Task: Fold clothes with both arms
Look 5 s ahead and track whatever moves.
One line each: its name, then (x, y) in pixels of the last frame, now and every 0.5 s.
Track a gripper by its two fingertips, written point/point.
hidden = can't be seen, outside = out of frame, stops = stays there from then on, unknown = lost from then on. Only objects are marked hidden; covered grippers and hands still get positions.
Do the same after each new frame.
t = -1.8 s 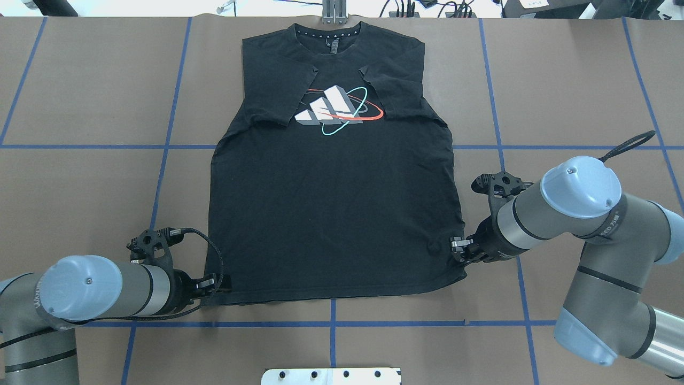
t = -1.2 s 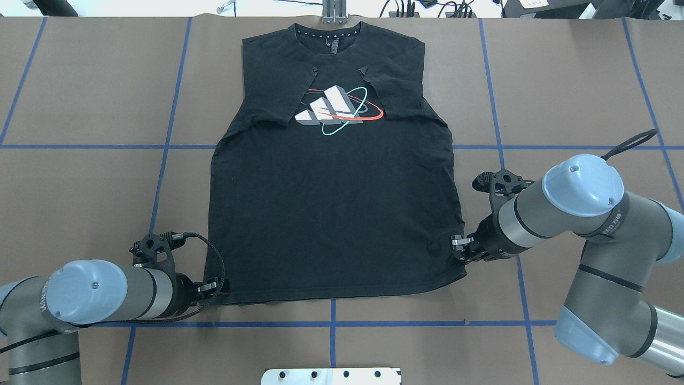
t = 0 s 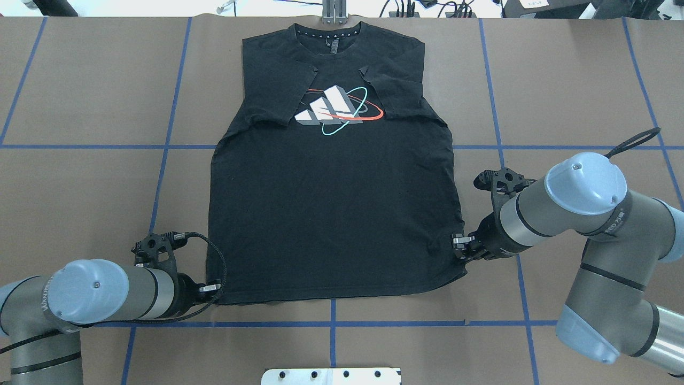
black T-shirt: (335, 174) (336, 181) (337, 187) (341, 208) (345, 237) (344, 242) (345, 229) (350, 198) (357, 180) (360, 168) (358, 158)
robot's left gripper: (216, 296)/(217, 296) (215, 295)/(216, 295) (211, 301)/(213, 300) (191, 314)/(192, 314) (175, 346)/(176, 346) (176, 358)/(177, 358) (186, 318)/(188, 318) (186, 253)/(187, 252) (206, 175)/(207, 174) (214, 117)/(215, 116) (206, 82)/(207, 82)
robot's right gripper: (459, 259)/(460, 259) (459, 266)/(460, 266) (469, 290)/(469, 290) (488, 332)/(489, 332) (495, 383)/(496, 383) (481, 380)/(482, 380) (468, 309)/(469, 310) (492, 245)/(493, 246) (522, 199)/(522, 199) (514, 159)/(515, 159) (513, 128)/(514, 129)

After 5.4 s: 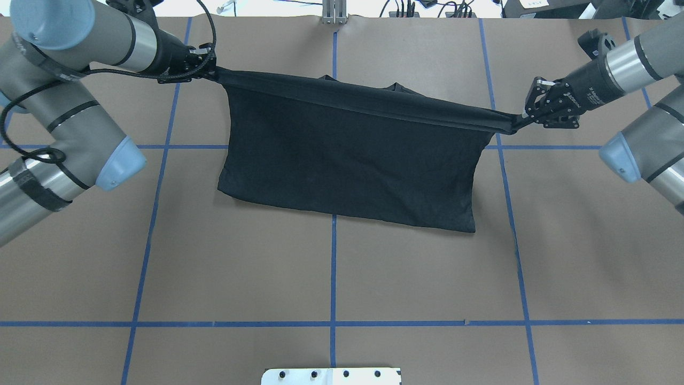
robot's left gripper: (217, 75)/(218, 75) (243, 82)/(244, 82) (266, 89)/(267, 88) (265, 85)/(266, 84) (256, 78)/(257, 78) (253, 77)/(254, 76) (248, 79)/(249, 78) (256, 73)/(257, 72) (257, 69)/(260, 67) (239, 67)/(265, 52) (235, 66)/(268, 48)
robot's right gripper: (512, 123)/(513, 123) (502, 116)/(503, 117) (494, 110)/(494, 111) (492, 100)/(492, 101) (493, 97)/(493, 97) (496, 98)/(496, 98) (498, 100)/(498, 100) (493, 96)/(494, 97) (484, 87)/(497, 98) (473, 74)/(501, 98) (458, 117)/(487, 138)

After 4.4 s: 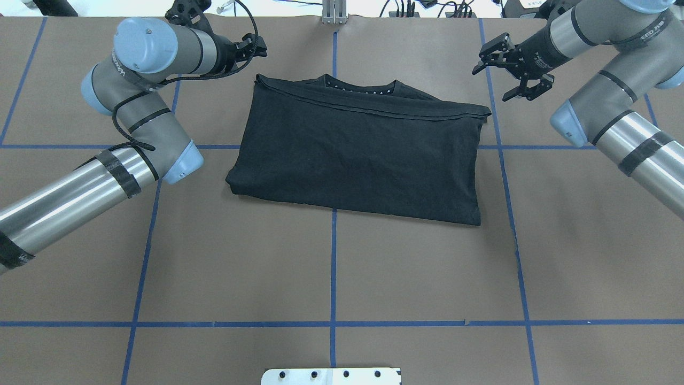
black T-shirt: (358, 150) (358, 150) (358, 150) (358, 150) (358, 150) (358, 150) (358, 150) (356, 152) (348, 172) (341, 219) (345, 241)
robot's left gripper: (240, 67)/(264, 54) (236, 66)/(268, 48) (235, 66)/(268, 47) (236, 65)/(269, 45) (236, 64)/(269, 44) (235, 65)/(268, 46) (235, 65)/(268, 45) (235, 65)/(268, 45) (233, 65)/(266, 45) (228, 68)/(262, 48) (226, 70)/(260, 50)
robot's right gripper: (475, 74)/(501, 98) (460, 105)/(489, 127) (456, 164)/(486, 182) (452, 191)/(483, 208) (449, 201)/(480, 216) (450, 205)/(477, 218) (453, 210)/(471, 219) (454, 223)/(456, 224) (419, 273)/(421, 273) (365, 338)/(366, 339) (348, 359)/(355, 361)

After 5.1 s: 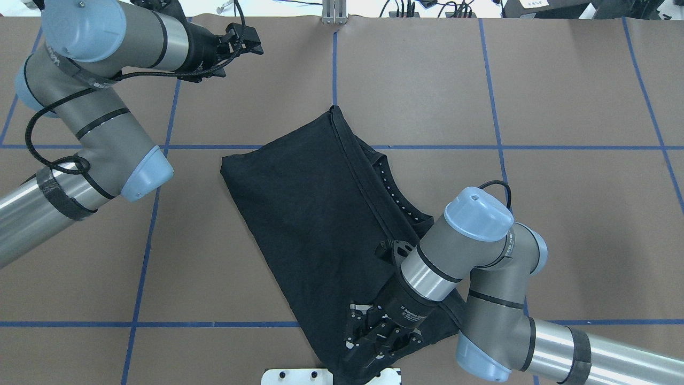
black T-shirt: (346, 245) (346, 245) (346, 245) (346, 245) (347, 245) (347, 245) (343, 236) (338, 224) (330, 210) (323, 195) (320, 189)
robot's left gripper: (226, 71)/(260, 50) (222, 87)/(256, 68) (215, 138)/(249, 123) (217, 167)/(250, 155) (217, 175)/(247, 164) (234, 178)/(245, 174) (242, 170)/(244, 169) (237, 136)/(239, 136) (253, 102)/(255, 101) (262, 83)/(264, 82) (262, 81)/(264, 80)
robot's right gripper: (346, 357)/(359, 361) (341, 314)/(383, 332) (369, 212)/(405, 237) (377, 174)/(410, 202) (379, 166)/(412, 194) (381, 163)/(414, 191) (384, 158)/(416, 187) (385, 153)/(417, 183) (386, 150)/(418, 179) (390, 150)/(422, 180) (396, 145)/(427, 175)

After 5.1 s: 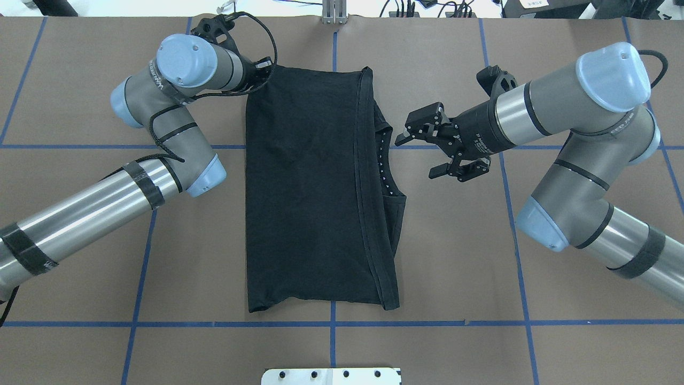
robot's left gripper: (260, 80)/(264, 79) (241, 69)/(267, 59) (222, 83)/(255, 71) (213, 95)/(246, 82) (215, 96)/(249, 84) (216, 96)/(249, 84) (216, 97)/(249, 84) (214, 100)/(247, 88) stops
robot's right gripper: (397, 143)/(428, 173) (406, 134)/(438, 159) (413, 133)/(449, 146) (396, 173)/(437, 172) (376, 222)/(415, 211) (365, 250)/(402, 233) (366, 259)/(403, 241) (368, 266)/(404, 248) stops

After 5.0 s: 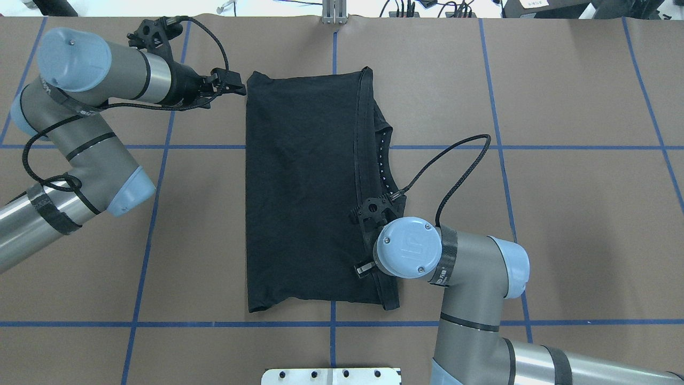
robot's right gripper: (366, 268)/(401, 249) (367, 268)/(402, 250) (370, 267)/(406, 249) (374, 263)/(409, 245) (380, 257)/(416, 239) (388, 251)/(424, 234) (400, 248)/(436, 231) (411, 246)/(447, 229) (413, 242)/(449, 225) (393, 229)/(431, 212) (374, 215)/(411, 199)

